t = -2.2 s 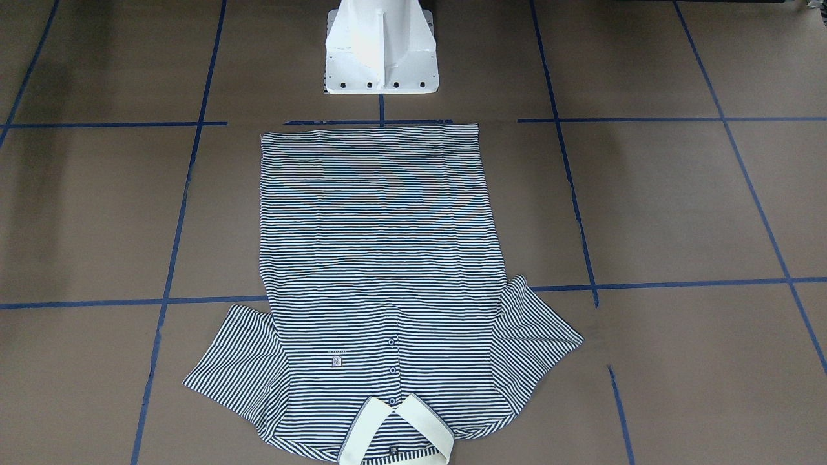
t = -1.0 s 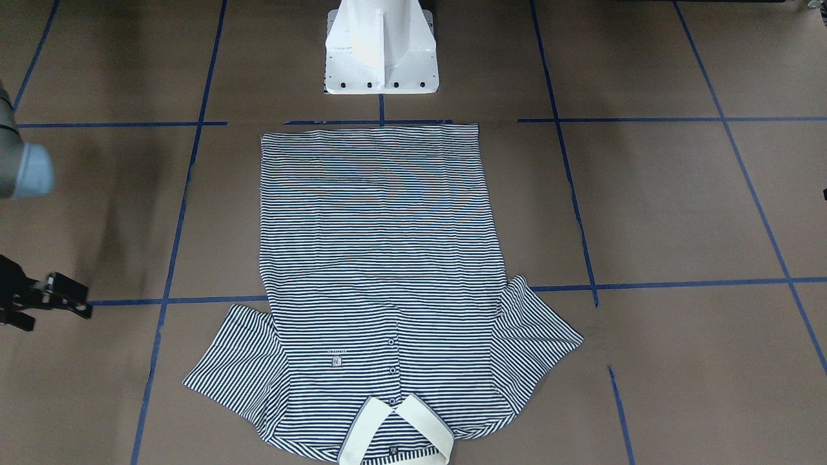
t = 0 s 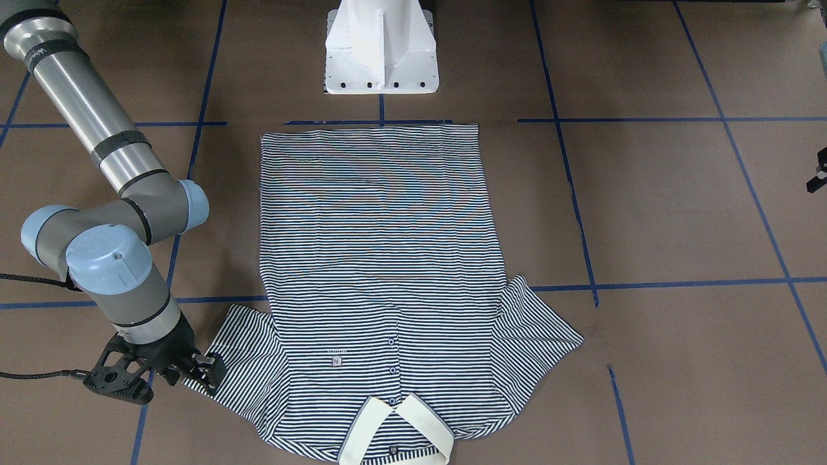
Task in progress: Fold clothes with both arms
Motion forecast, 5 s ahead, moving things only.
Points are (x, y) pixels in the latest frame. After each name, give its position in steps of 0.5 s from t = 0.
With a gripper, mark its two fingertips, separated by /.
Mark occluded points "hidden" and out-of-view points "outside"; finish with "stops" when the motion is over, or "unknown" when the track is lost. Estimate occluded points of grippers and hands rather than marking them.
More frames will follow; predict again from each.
robot's left gripper: outside/(811, 193) outside/(810, 192) outside/(808, 190) outside/(801, 182) outside/(799, 179) outside/(798, 177) outside/(797, 173) outside/(796, 169) stops
robot's right gripper: (216, 391)/(177, 382) (207, 394)/(177, 386) (199, 387)/(199, 387) (253, 367)/(253, 367) (218, 388)/(199, 381) (197, 391)/(172, 382) (198, 389)/(176, 381) (199, 384)/(189, 380) (230, 370)/(229, 370) (321, 351)/(320, 351) (330, 380)/(319, 377)

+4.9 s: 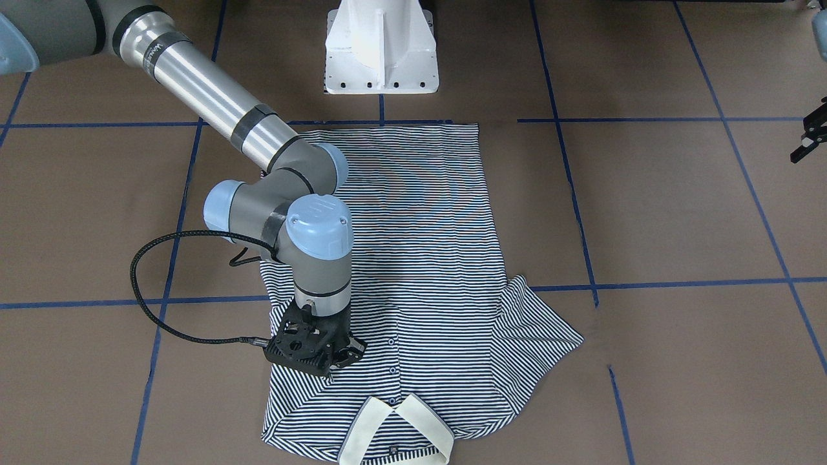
robot's left gripper: outside/(795, 164) outside/(793, 178) (748, 266)/(704, 258) (645, 323)/(607, 331) (608, 344)/(575, 351) (596, 343)/(568, 349) (586, 344)/(569, 347) (556, 351)/(556, 351) (502, 352)/(501, 352) (487, 367)/(486, 367) (475, 368)/(474, 368)
robot's right gripper: (329, 373)/(327, 372) (343, 377)/(306, 366) (318, 301)/(268, 295) (294, 265)/(246, 263) (285, 259)/(238, 257) stops

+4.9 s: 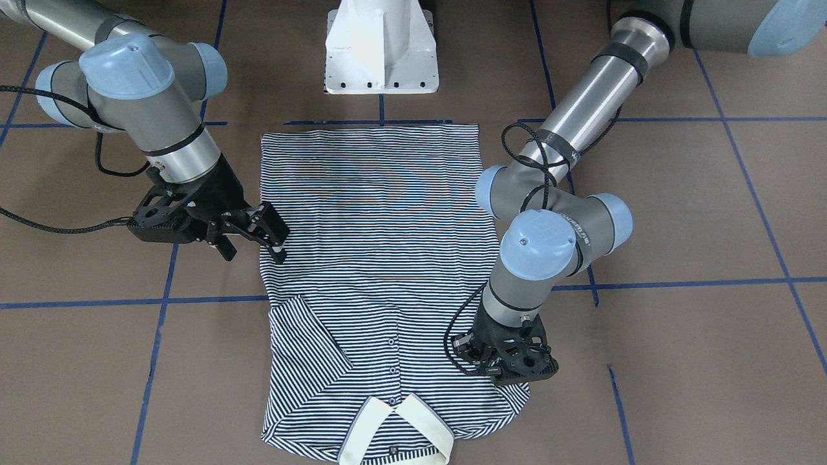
robot's left gripper: (478, 369)/(477, 370) (473, 364)/(455, 366) (466, 305)/(433, 303) (494, 243)/(458, 234) (494, 237)/(457, 228) (492, 236)/(455, 227) (494, 235)/(454, 226) (495, 223)/(453, 213) (487, 168)/(451, 167) (480, 132)/(450, 137) (488, 134)/(461, 139)
robot's right gripper: (282, 261)/(235, 258) (282, 260)/(236, 256) (308, 221)/(268, 215) (313, 161)/(281, 152) (289, 154)/(262, 142) (281, 149)/(257, 138) (270, 143)/(260, 138) (273, 132)/(272, 132) (274, 125)/(274, 125) stops

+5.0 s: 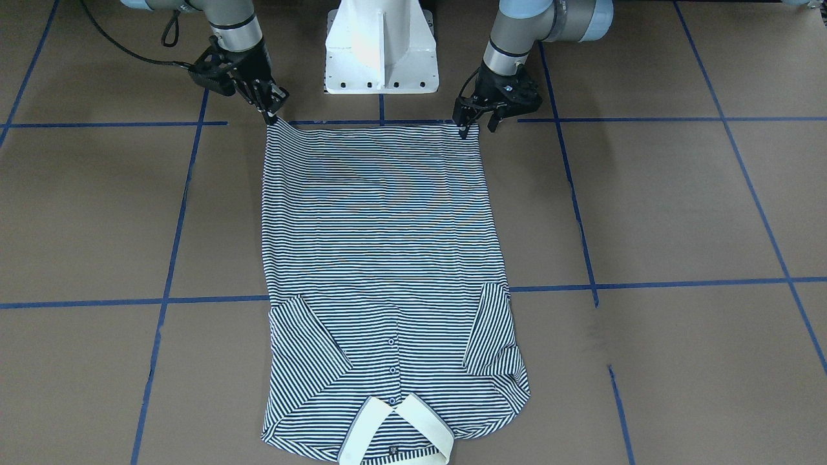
striped polo shirt: (388, 297) (388, 297) (387, 295) (385, 287) (383, 279) (381, 276) (379, 285) (377, 293) (376, 300) (376, 305) (376, 307)
robot's left gripper: (488, 134)/(461, 139) (488, 135)/(465, 140) (482, 135)/(467, 138) (480, 131)/(465, 135) (472, 131)/(471, 131) (465, 91)/(465, 91) (464, 86)/(463, 86) (479, 191)/(478, 191) (514, 290)/(513, 290) (518, 341)/(517, 341) (518, 343)/(507, 344)
robot's right gripper: (273, 124)/(273, 124) (272, 123)/(272, 123) (272, 122)/(272, 122) (272, 122)/(272, 121) (273, 119)/(273, 119) (266, 78)/(265, 78) (252, 95)/(252, 94) (252, 195)/(252, 195) (230, 318)/(230, 317) (245, 360)/(244, 360) (253, 353)/(240, 346)

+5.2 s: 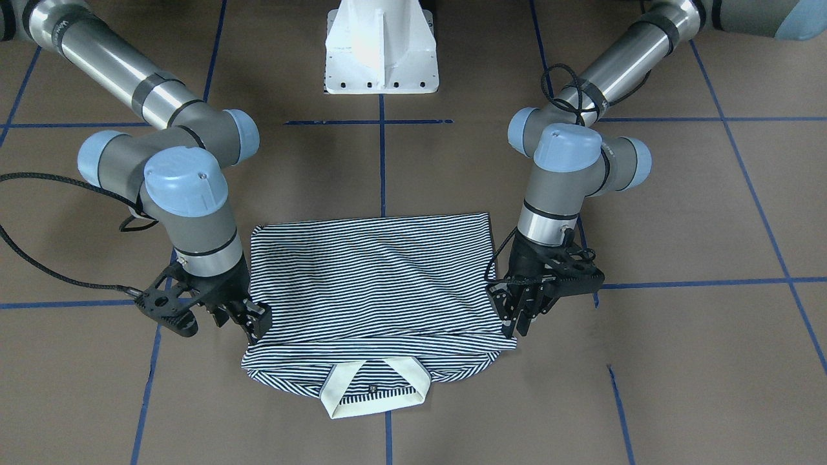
striped polo shirt: (376, 307) (376, 307) (376, 307) (376, 307) (374, 306) (372, 303) (346, 249) (317, 189) (313, 179) stops
robot's left gripper: (518, 337)/(506, 338) (522, 324)/(508, 326) (520, 322)/(506, 324) (523, 323)/(510, 324) (525, 323)/(511, 324) (524, 322)/(510, 324) (514, 316)/(501, 317) (480, 257)/(467, 255) (462, 200)/(444, 198) (455, 177)/(433, 177) (448, 167)/(425, 168)
robot's right gripper: (253, 339)/(230, 327) (272, 255)/(245, 238) (277, 231)/(253, 215) (267, 237)/(250, 226) (258, 234)/(256, 232) (253, 225)/(253, 225) (249, 147)/(249, 147) (266, 61)/(266, 61) (272, 65)/(251, 56) (259, 96)/(231, 82) (251, 109)/(224, 95)

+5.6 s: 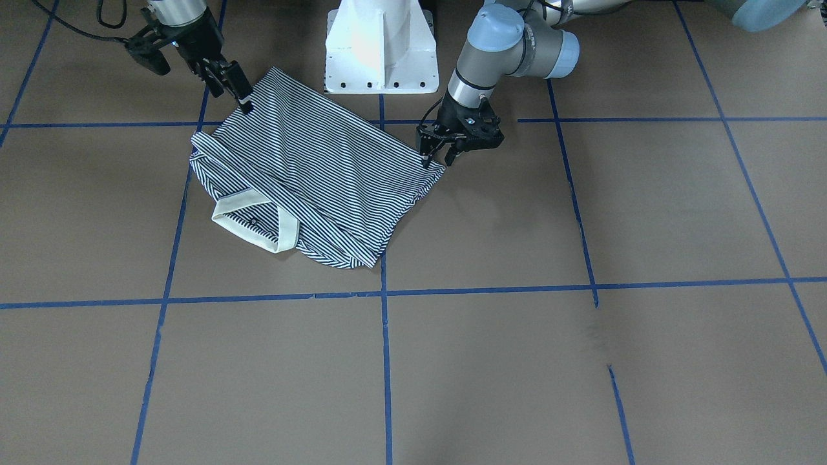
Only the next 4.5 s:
striped polo shirt: (311, 177) (311, 177) (311, 177) (318, 179) (336, 195) (366, 230) (396, 264) (402, 270) stops
robot's left gripper: (445, 166)/(423, 168) (446, 168)/(425, 170) (443, 171)/(428, 173) (442, 174)/(441, 174) (462, 210)/(462, 210) (467, 313)/(466, 313) (514, 379)/(508, 379) (558, 359)/(540, 360) (564, 325)/(547, 324) (561, 322)/(543, 322)
robot's right gripper: (249, 113)/(221, 97) (247, 115)/(220, 100) (247, 118)/(219, 102) (247, 120)/(219, 103) (245, 123)/(218, 106) (238, 132)/(212, 115) (258, 148)/(232, 132) (327, 167)/(292, 152) (358, 155)/(315, 152) (371, 154)/(329, 156)

